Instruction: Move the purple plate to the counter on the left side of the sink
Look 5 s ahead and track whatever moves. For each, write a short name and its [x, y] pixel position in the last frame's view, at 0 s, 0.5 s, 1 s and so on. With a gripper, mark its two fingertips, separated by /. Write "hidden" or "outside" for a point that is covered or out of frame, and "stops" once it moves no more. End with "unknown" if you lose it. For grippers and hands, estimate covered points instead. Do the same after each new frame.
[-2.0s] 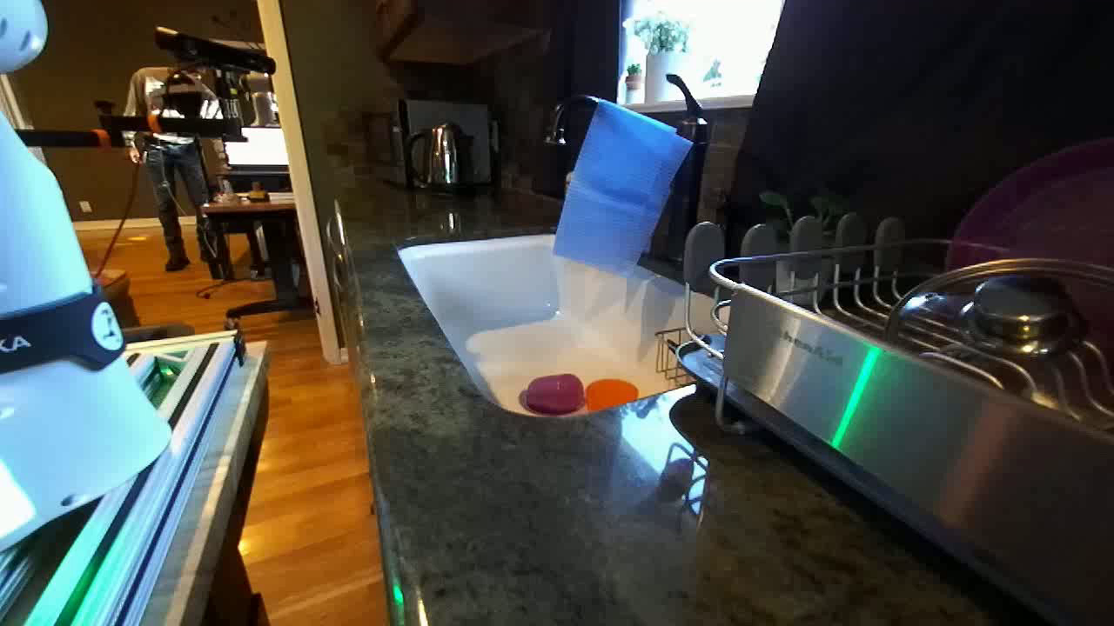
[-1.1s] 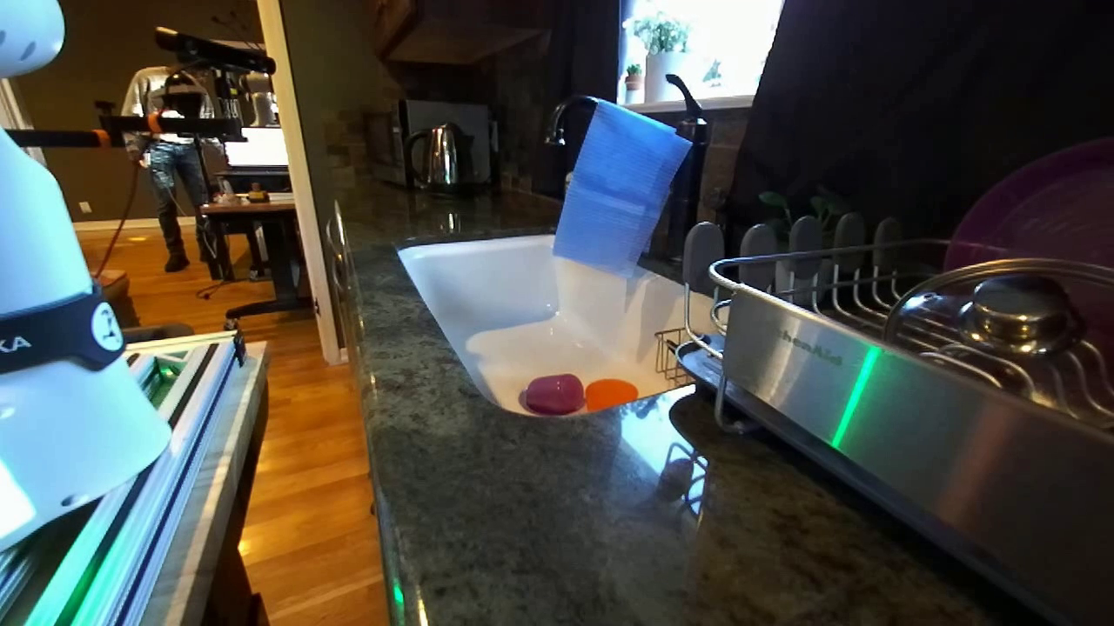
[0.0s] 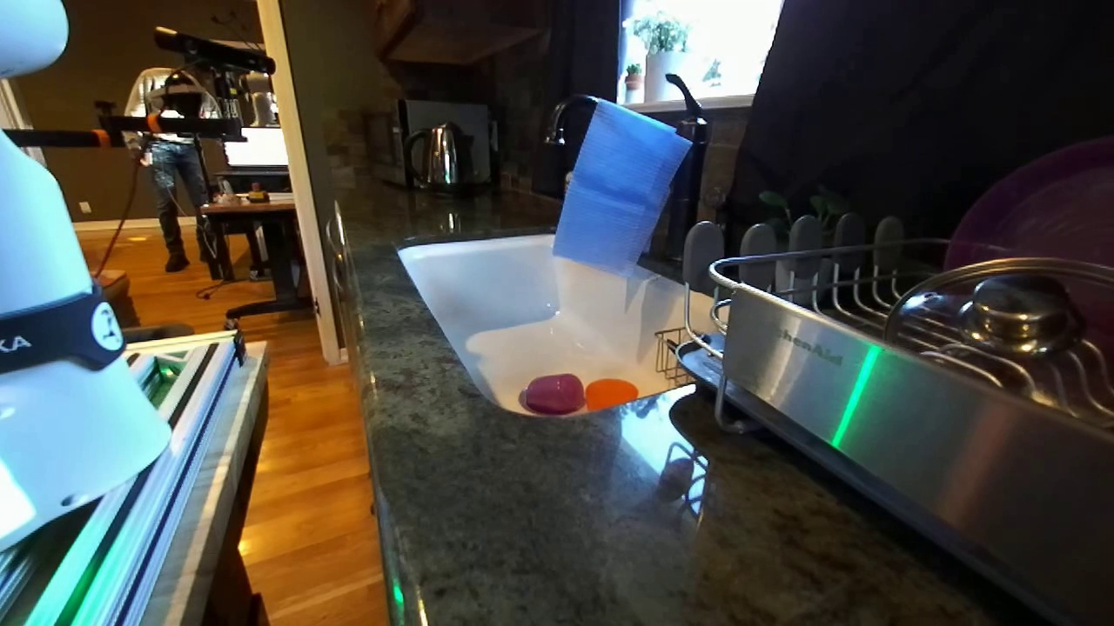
purple plate: [1090, 273] [1090, 273] [1090, 273] [1090, 273] [1094, 274] [1100, 179] [1018, 116] [858, 110] [716, 103] [695, 82] [636, 37]
gripper: outside outside outside outside outside outside outside [816, 9]/[816, 8] [710, 49]/[710, 48] [677, 39]/[677, 38] [599, 1]/[598, 1]

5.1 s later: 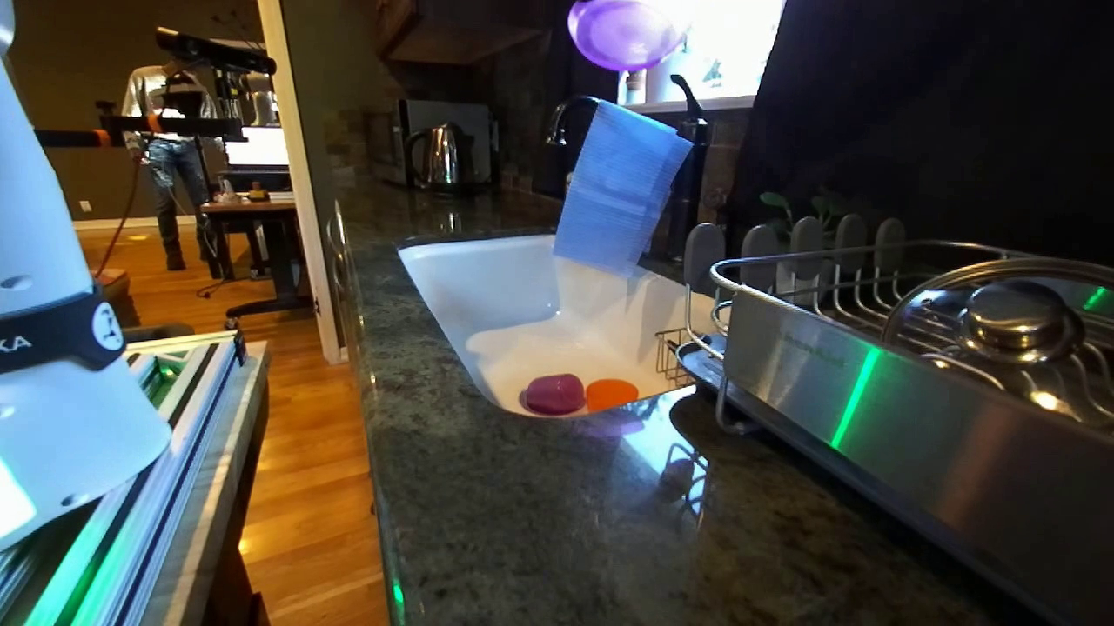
purple plate: [627, 30] [591, 40] [585, 64] [534, 109] [484, 154] [447, 181] [459, 186] [468, 189] [478, 188] [503, 181] [519, 177]
gripper: outside [557, 18]/[555, 17] [553, 39]/[551, 39] [520, 74]/[518, 74] [459, 124]/[457, 123] [421, 145]/[419, 144] [436, 154]/[434, 153] [439, 154]/[437, 153] [436, 164]/[434, 164] [471, 167]/[469, 167] [497, 161]/[495, 162]

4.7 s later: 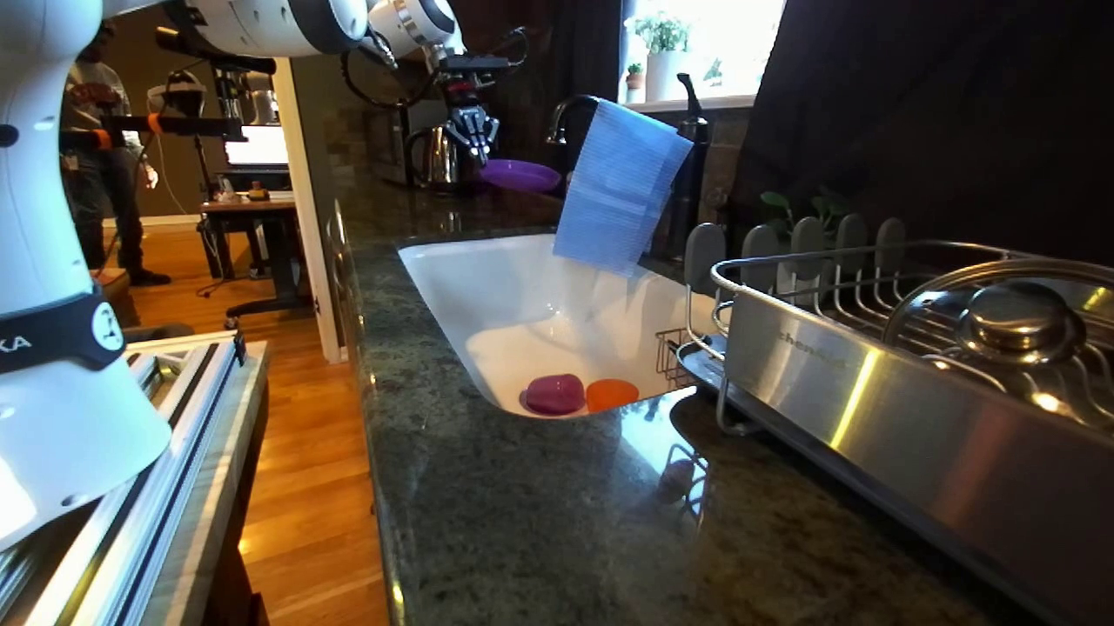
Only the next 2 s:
purple plate: [520, 176] [517, 179] [506, 192] [495, 207] [484, 221]
gripper: [489, 163]/[487, 163] [487, 162]/[486, 162] [466, 170]/[465, 171] [462, 191]/[460, 190] [458, 201]/[443, 199]

